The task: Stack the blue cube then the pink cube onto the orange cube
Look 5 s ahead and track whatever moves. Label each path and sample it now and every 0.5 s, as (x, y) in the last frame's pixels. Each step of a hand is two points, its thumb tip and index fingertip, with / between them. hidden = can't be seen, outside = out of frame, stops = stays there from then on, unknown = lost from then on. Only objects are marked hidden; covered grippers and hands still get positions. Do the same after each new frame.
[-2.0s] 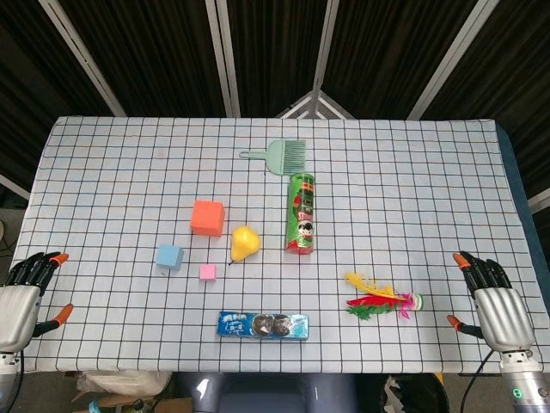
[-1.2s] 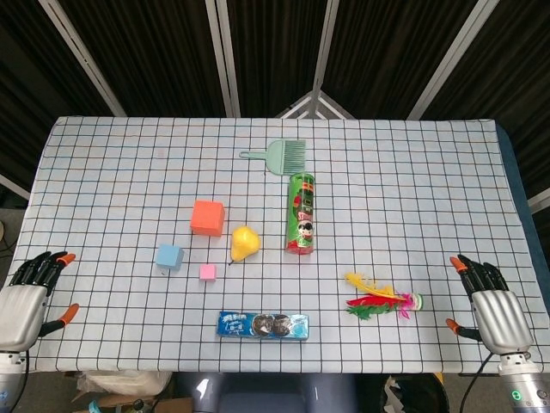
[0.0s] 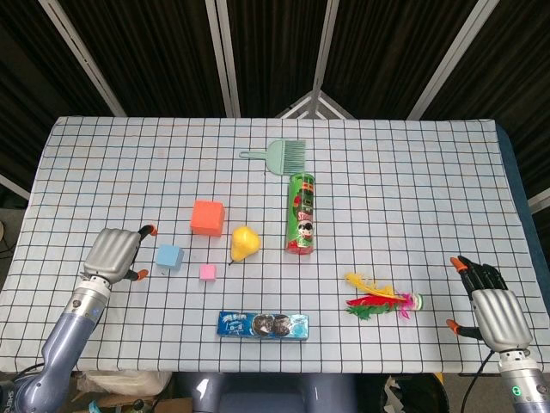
blue cube: (169, 256) (169, 256) (169, 256) (169, 256) (170, 256) (166, 252) (163, 235) (177, 218) (193, 209) (202, 208) (204, 209)
left robot hand: (146, 273)/(155, 232) (153, 273)/(162, 235) (158, 272)/(167, 237) (162, 270)/(170, 239) (163, 269)/(171, 240) (158, 264)/(166, 236) (157, 249)/(162, 220) (172, 231)/(177, 202) (188, 221)/(194, 193) (196, 220)/(204, 191) (198, 223)/(207, 191)

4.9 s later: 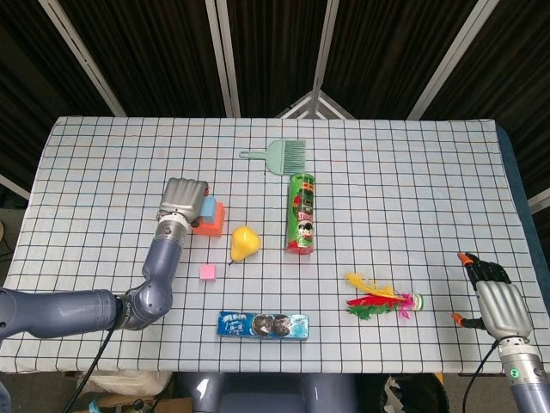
pink cube: (207, 272) (207, 272) (207, 272) (207, 272) (207, 272) (207, 272) (207, 272) (207, 272) (206, 270) (193, 232) (195, 209)
left robot hand: (198, 221)/(206, 193) (198, 233)/(211, 182) (161, 258)/(174, 209) (175, 282)/(187, 246) (194, 289)/(206, 257) (202, 288)/(214, 257) (202, 286)/(213, 259) (203, 284)/(213, 260) (203, 281)/(212, 258) (189, 244)/(196, 219) (192, 221)/(198, 196)

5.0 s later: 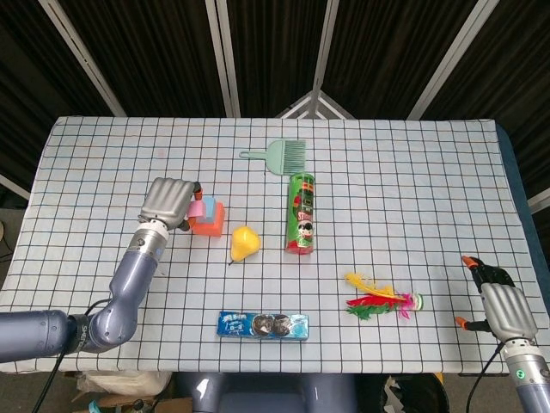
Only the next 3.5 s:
left robot hand: (192, 221)/(198, 196) (193, 217)/(200, 193) (195, 215)/(201, 191) (196, 214)/(202, 190) (197, 213)/(203, 190) (196, 218)/(205, 179) (178, 228)/(188, 176) (151, 233)/(160, 186)

